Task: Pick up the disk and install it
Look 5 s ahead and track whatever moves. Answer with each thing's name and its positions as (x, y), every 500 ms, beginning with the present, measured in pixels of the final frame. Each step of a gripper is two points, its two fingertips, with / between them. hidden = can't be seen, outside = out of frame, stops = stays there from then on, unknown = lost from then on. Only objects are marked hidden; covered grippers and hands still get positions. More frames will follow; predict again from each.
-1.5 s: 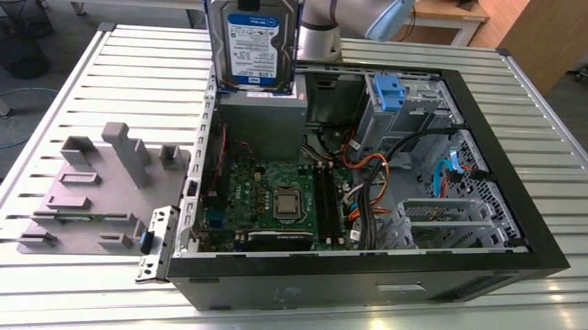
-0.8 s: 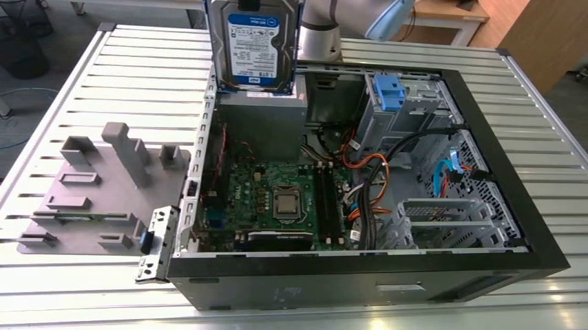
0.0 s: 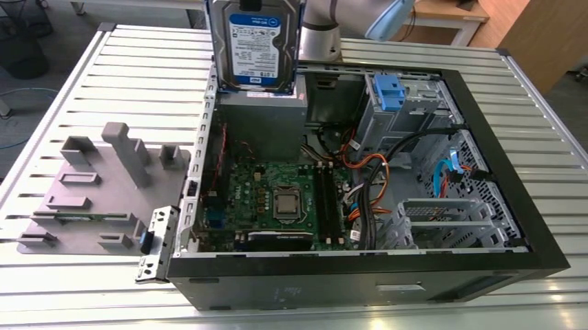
hard disk in blue caddy: (255, 39) (262, 39) (269, 40) (277, 41) (284, 42) (291, 42) (299, 42) (307, 44) (311, 44) stops
robot gripper: (250, 9)/(251, 2) (259, 10)/(259, 3) (267, 11)/(267, 4) (276, 12)/(276, 4) (284, 12)/(284, 5) (292, 13)/(292, 6) (300, 13)/(300, 6) (309, 14)/(308, 7) (314, 15)/(313, 7) stops

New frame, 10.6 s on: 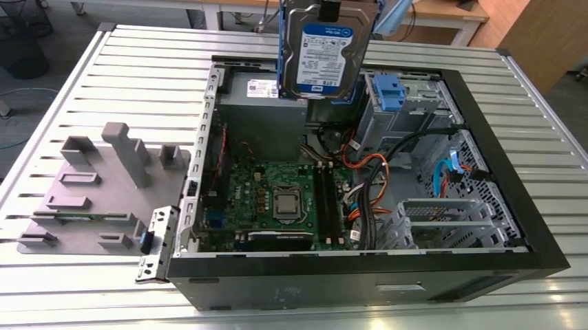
robot gripper: (328, 20)/(327, 12) (328, 22)/(327, 13) (328, 23)/(327, 15) (329, 24)/(328, 16) (329, 27)/(328, 18) (330, 27)/(329, 19) stops

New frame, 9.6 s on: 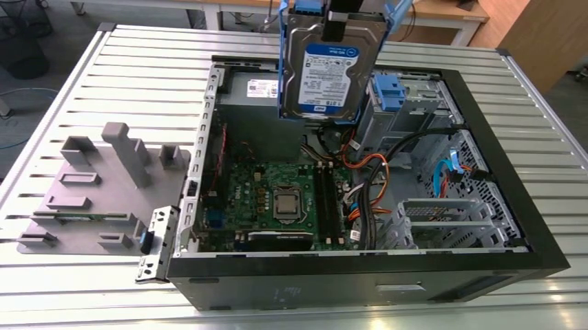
hard disk in blue caddy: (328, 69) (329, 72) (329, 74) (330, 76) (330, 79) (330, 81) (331, 82) stops
robot gripper: (333, 40)/(332, 32) (333, 43)/(332, 34) (334, 46)/(333, 37) (334, 48)/(333, 39) (335, 51)/(334, 42) (335, 53)/(334, 44) (335, 55)/(334, 46) stops

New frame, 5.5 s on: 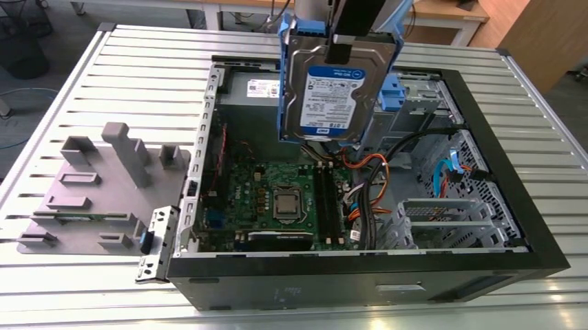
hard disk in blue caddy: (332, 90) (333, 96) (334, 101) (336, 107) (337, 114) (338, 121) (339, 124) (340, 126) (341, 127) stops
robot gripper: (337, 62)/(336, 52) (338, 68)/(337, 58) (339, 74)/(338, 63) (341, 80)/(339, 69) (342, 87)/(340, 76) (344, 94)/(342, 83) (345, 98)/(343, 86) (346, 100)/(344, 88) (348, 101)/(346, 89) stops

